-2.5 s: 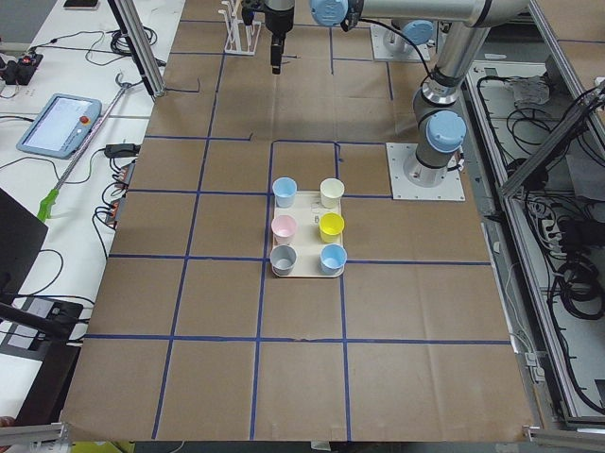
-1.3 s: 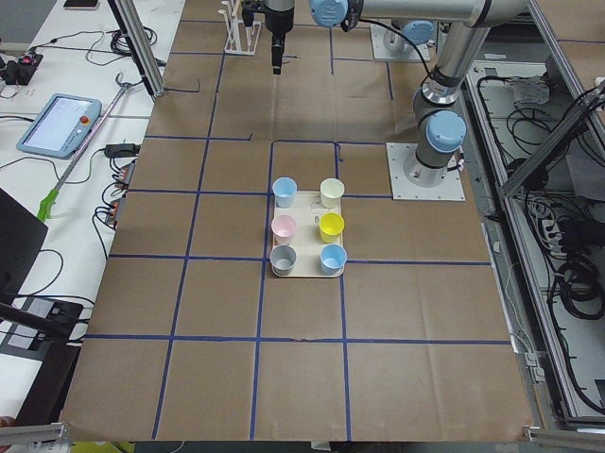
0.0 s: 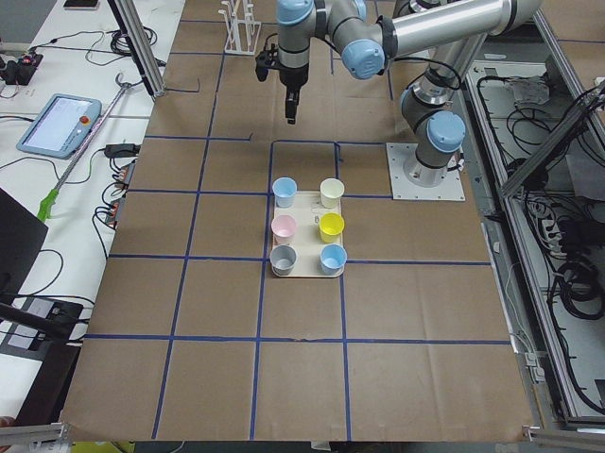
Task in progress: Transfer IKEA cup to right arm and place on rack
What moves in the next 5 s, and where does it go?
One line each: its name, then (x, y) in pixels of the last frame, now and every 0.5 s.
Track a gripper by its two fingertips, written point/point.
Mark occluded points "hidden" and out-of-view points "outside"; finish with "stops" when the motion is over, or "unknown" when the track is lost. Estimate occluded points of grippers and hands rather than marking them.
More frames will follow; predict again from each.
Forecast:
light blue cup: (285, 192) (285, 192) (285, 192) (285, 192) (285, 192) (285, 192) (285, 192) (281, 187) (276, 178) (264, 156) (248, 126)
robot's left gripper: (292, 123)/(296, 102) (291, 148)/(295, 126) (283, 168)/(286, 145) (289, 179)/(290, 158) (289, 187)/(290, 166) (289, 191)/(290, 170) (288, 191)/(288, 174) (286, 183)/(286, 183) (280, 175)/(280, 174) (266, 146)/(266, 145) (252, 111)/(252, 111)

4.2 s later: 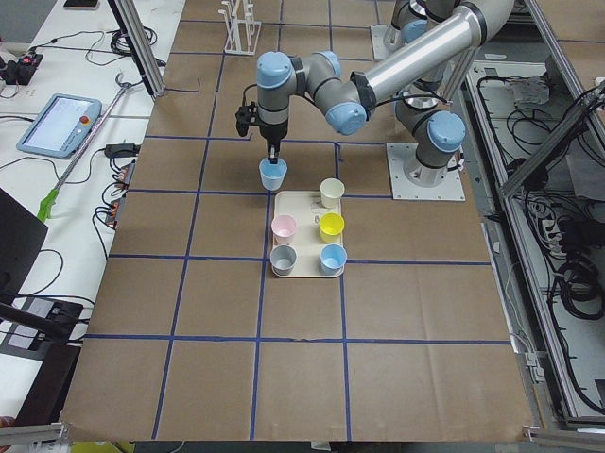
light blue cup: (273, 174) (257, 144) (241, 114) (225, 87) (226, 70) (233, 55) (239, 39) (245, 34) (250, 30) stops
robot's left gripper: (275, 164)/(275, 163) (261, 130)/(261, 129) (245, 100)/(245, 100) (230, 77)/(230, 76) (230, 60)/(230, 59) (239, 46)/(240, 45) (251, 34)/(251, 34) (257, 30)/(257, 30) (261, 25)/(262, 25) stops
robot's right gripper: outside outside outside outside outside (259, 3)/(268, 3) (255, 2)/(267, 15) outside/(269, 18) (256, 6)/(269, 24) (252, 6)/(265, 27) (245, 14)/(260, 35)

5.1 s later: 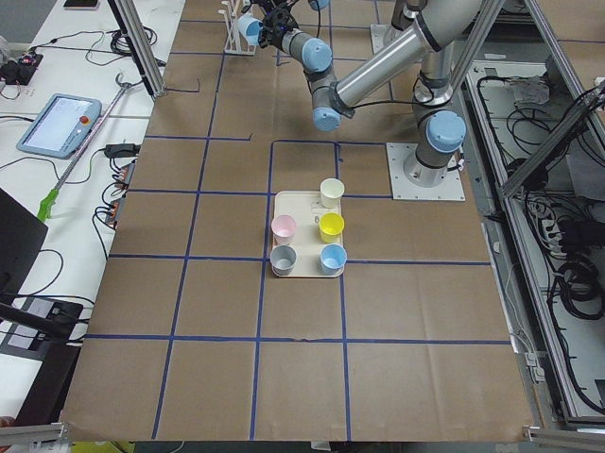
light blue cup: (250, 29) (250, 29) (250, 30) (250, 30) (250, 30) (250, 29) (246, 25) (238, 16) (231, 8) hidden hidden
robot's left gripper: (262, 25)/(262, 24) (262, 25)/(262, 24) (262, 25)/(262, 24) (262, 24)/(262, 24) (261, 23)/(262, 22) (256, 26)/(266, 17) (253, 28)/(272, 10) (250, 35)/(270, 15) (238, 51)/(251, 26) (231, 74)/(236, 48) (258, 76)/(259, 55)
robot's right gripper: (245, 14)/(259, 35) (244, 16)/(258, 37) (243, 19)/(258, 39) (243, 21)/(256, 40) (242, 22)/(254, 39) (242, 22)/(253, 38) (240, 21)/(251, 36) (231, 13)/(240, 29) outside/(227, 9) outside outside

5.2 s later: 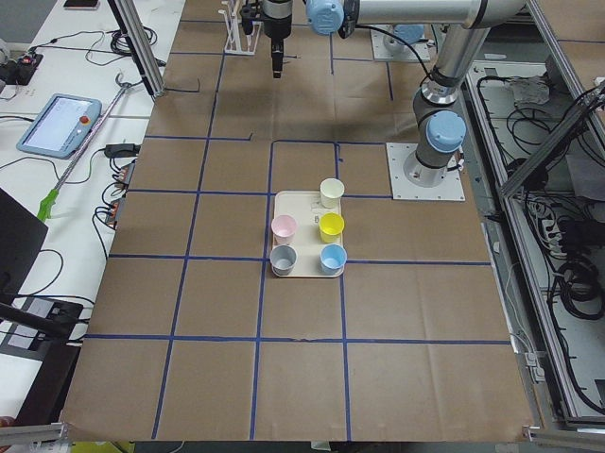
light blue cup: hidden (210, 1) (214, 4) (218, 10) (222, 17) stops
robot's left gripper: (277, 78)/(276, 58) (297, 78)/(296, 58) (305, 81)/(305, 61) (323, 113)/(321, 92) (338, 141)/(337, 119) (338, 159)/(338, 137) (333, 172)/(334, 150) (328, 182)/(328, 161) (334, 188)/(333, 167) (334, 190)/(334, 170) (334, 184)/(334, 183)
robot's right gripper: outside outside outside (212, 4)/outside (213, 5)/outside (214, 5)/outside outside outside outside outside outside/(225, 2)

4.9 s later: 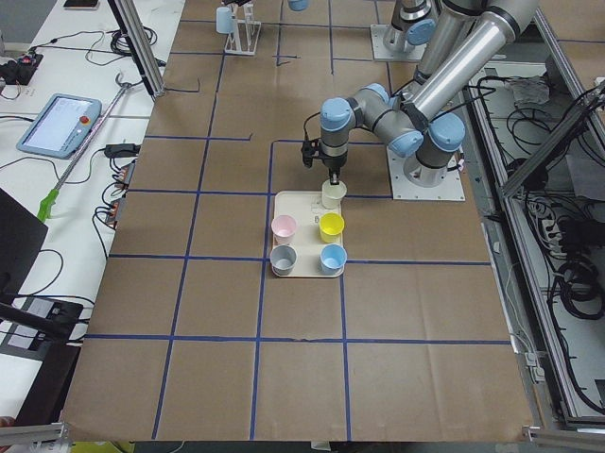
cream cup: (333, 193) (325, 188) (312, 175) (284, 141) (254, 113) (223, 93) (214, 81) (212, 70) (234, 59) (244, 50) (245, 43)
robot's left gripper: (334, 184)/(334, 182) (331, 183)/(331, 183) (315, 167)/(315, 166) (289, 131)/(290, 130) (259, 98)/(260, 97) (232, 83)/(233, 83) (217, 82)/(217, 81) (225, 69)/(225, 68) (251, 57)/(251, 57) (257, 46)/(258, 46) (257, 40)/(257, 40)
robot's right gripper: outside/(225, 2) outside/(226, 4) outside/(228, 9) outside/(232, 16) outside/(233, 20) outside/(234, 20) (227, 5)/(238, 27) (234, 22)/(246, 42) (240, 24)/(252, 43) stops

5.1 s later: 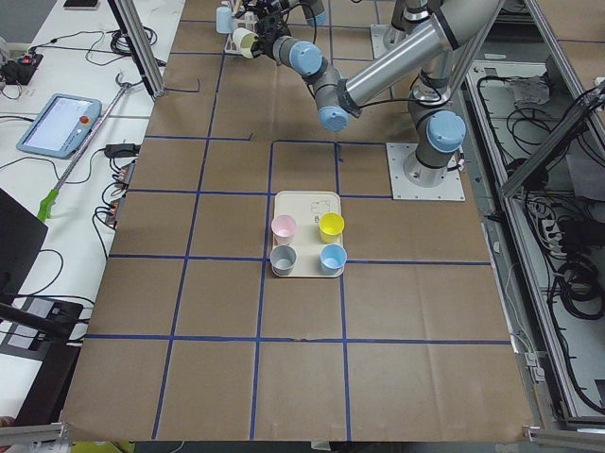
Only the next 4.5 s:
robot's left gripper: (257, 39)/(258, 39) (259, 38)/(259, 37) (259, 38)/(259, 38) (259, 38)/(259, 38) (259, 38)/(259, 38) (259, 38)/(259, 37) (259, 38)/(259, 37) (258, 38)/(259, 37) (251, 43)/(265, 34) (243, 48)/(264, 32)
robot's right gripper: (238, 19)/(250, 41) (237, 19)/(249, 42) (239, 23)/(251, 45) (239, 25)/(252, 48) (238, 28)/(251, 50) (237, 29)/(250, 51) stops

